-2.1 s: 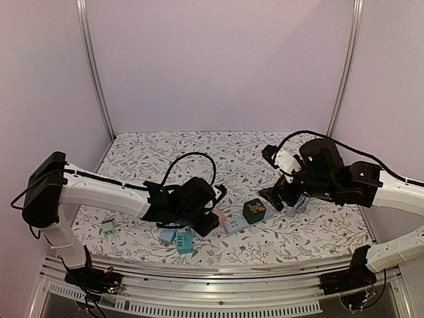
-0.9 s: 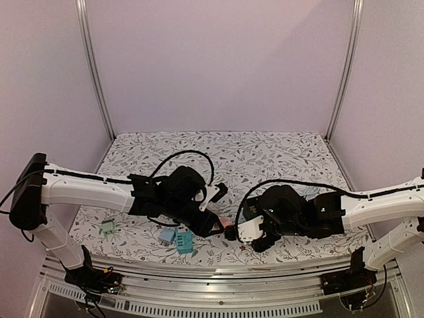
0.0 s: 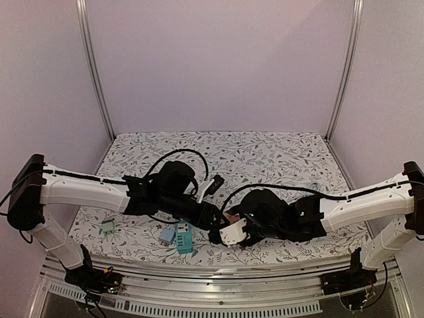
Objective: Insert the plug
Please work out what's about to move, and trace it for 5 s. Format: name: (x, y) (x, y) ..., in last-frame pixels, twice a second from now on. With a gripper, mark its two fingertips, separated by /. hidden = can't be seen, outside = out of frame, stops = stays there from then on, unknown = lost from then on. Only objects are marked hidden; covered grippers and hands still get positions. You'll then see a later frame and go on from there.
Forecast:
pink cube plug: (232, 219) (231, 217) hidden (238, 216) hidden hidden (236, 209) (235, 207) (234, 210) (231, 215) (232, 216)
robot's left gripper: (221, 221)/(228, 223) (223, 220)/(229, 222) (222, 219)/(229, 221) (209, 212)/(227, 217) (181, 202)/(203, 210) (168, 203)/(190, 211) (161, 204)/(183, 213) (161, 203)/(183, 214) (152, 202)/(175, 212) (147, 199)/(171, 207) (146, 198)/(169, 207)
robot's right gripper: (233, 231)/(228, 211) (232, 226)/(228, 213) (231, 223)/(229, 215) (235, 221)/(234, 212) (243, 216)/(241, 207) (242, 211)/(240, 202) (241, 214)/(238, 206) (241, 214)/(239, 207) (237, 215)/(234, 209) (236, 219)/(233, 213) (237, 219)/(234, 213)

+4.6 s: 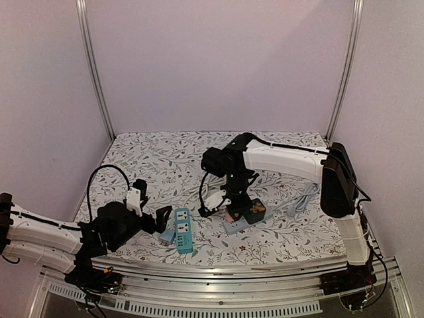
robot's right gripper: (237, 219)/(234, 213) (237, 219)/(234, 213) (237, 220)/(234, 215) (236, 221)/(234, 215) (236, 223)/(233, 217) (236, 223)/(233, 217) (236, 221)/(233, 215) (234, 219)/(233, 212) (235, 220)/(233, 214) (238, 225)/(231, 207) (238, 216)/(229, 191)

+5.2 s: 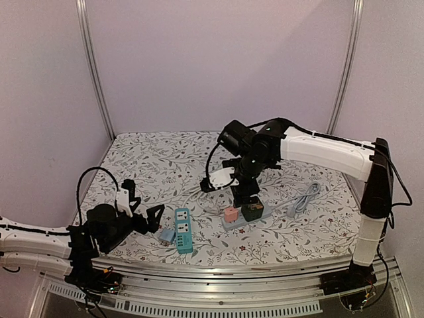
pink cube plug: (231, 214) (231, 214) (231, 214) (231, 214) (231, 214) (234, 216) (247, 225) (254, 228) stops
grey power strip: (246, 218) (246, 218) (246, 218) (246, 218) (246, 218) (249, 219) (258, 224) (262, 227) stops
dark green cube adapter: (252, 209) (252, 209) (252, 209) (252, 209) (252, 209) (255, 210) (265, 213) (270, 215) stops
teal power strip: (184, 231) (184, 231) (184, 231) (185, 230) (189, 229) (206, 232) (224, 233) (219, 233) (202, 234) (195, 235) (195, 236)
white coiled cord: (206, 188) (206, 188) (206, 188) (209, 187) (219, 186) (233, 187) (248, 188) (252, 192) (246, 197) stops
robot's left gripper: (140, 199)/(163, 206) (142, 202)/(165, 206) (158, 211)/(182, 215) (173, 221)/(196, 226) (185, 225)/(198, 229) (202, 226)/(213, 232) (229, 228)/(239, 236) (220, 225)/(227, 237) (204, 227)/(208, 240) (191, 227)/(200, 249) (189, 222)/(200, 245)
robot's right gripper: (236, 207)/(228, 179) (225, 196)/(228, 165) (234, 193)/(249, 166) (256, 174)/(279, 151) (262, 170)/(286, 149) (269, 163)/(295, 142) (276, 159)/(303, 139) (275, 162)/(301, 141) (268, 168)/(293, 146) (266, 169)/(290, 147) (263, 172)/(287, 149)

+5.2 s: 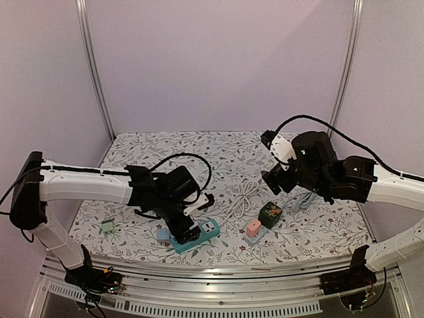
light blue plug: (164, 235) (164, 235) (164, 236) hidden hidden hidden hidden hidden (176, 191) (189, 182) (199, 196)
robot's left gripper: (183, 216)/(197, 239) (144, 202)/(172, 212) (133, 227)/(159, 230) (141, 238)/(164, 240) (148, 236)/(169, 239) (152, 238)/(171, 240) (156, 239)/(171, 240) (158, 232)/(170, 234) (171, 195)/(183, 196) (185, 186)/(196, 192) (196, 195)/(204, 206)
robot's right gripper: (263, 172)/(286, 150) (263, 172)/(287, 149) (266, 169)/(291, 147) (270, 166)/(295, 145) (267, 171)/(291, 149) (265, 174)/(288, 151) (264, 174)/(287, 152) (262, 175)/(286, 153) (231, 173)/(255, 161) (200, 183)/(220, 174) (202, 192)/(223, 184)

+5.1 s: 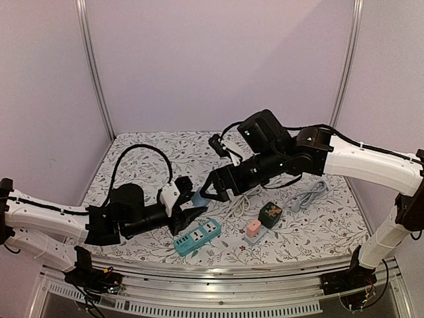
light blue plug: (201, 198) (207, 200) (213, 201) (215, 200) (215, 201) (215, 204) (224, 201) (229, 202) (226, 208) (217, 220) (214, 229)
robot's left gripper: (198, 195)/(205, 207) (205, 201)/(210, 215) (207, 200)/(214, 213) (208, 198)/(215, 211) (209, 199)/(216, 212) (198, 190)/(214, 217) (177, 192)/(195, 217) (161, 194)/(182, 212) (145, 200)/(167, 214) (136, 204)/(157, 216) (133, 204)/(154, 216)
robot's right gripper: (201, 194)/(223, 186) (200, 205)/(217, 200) (205, 208)/(216, 205) (207, 206)/(217, 203) (211, 207)/(218, 205) (211, 207)/(217, 204) (226, 207)/(229, 200) (238, 207)/(238, 199) (230, 209)/(227, 201) (222, 222)/(218, 215) (220, 229)/(214, 223)

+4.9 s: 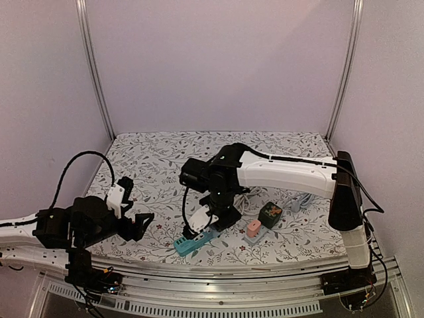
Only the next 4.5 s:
robot's right gripper: (220, 230)/(215, 223) (219, 227)/(213, 221) (217, 225)/(212, 219) (216, 225)/(210, 219) (215, 227)/(210, 221) (215, 227)/(210, 221) (215, 228)/(210, 222) (215, 229)/(209, 223) (218, 234)/(208, 221) (219, 234)/(205, 214)

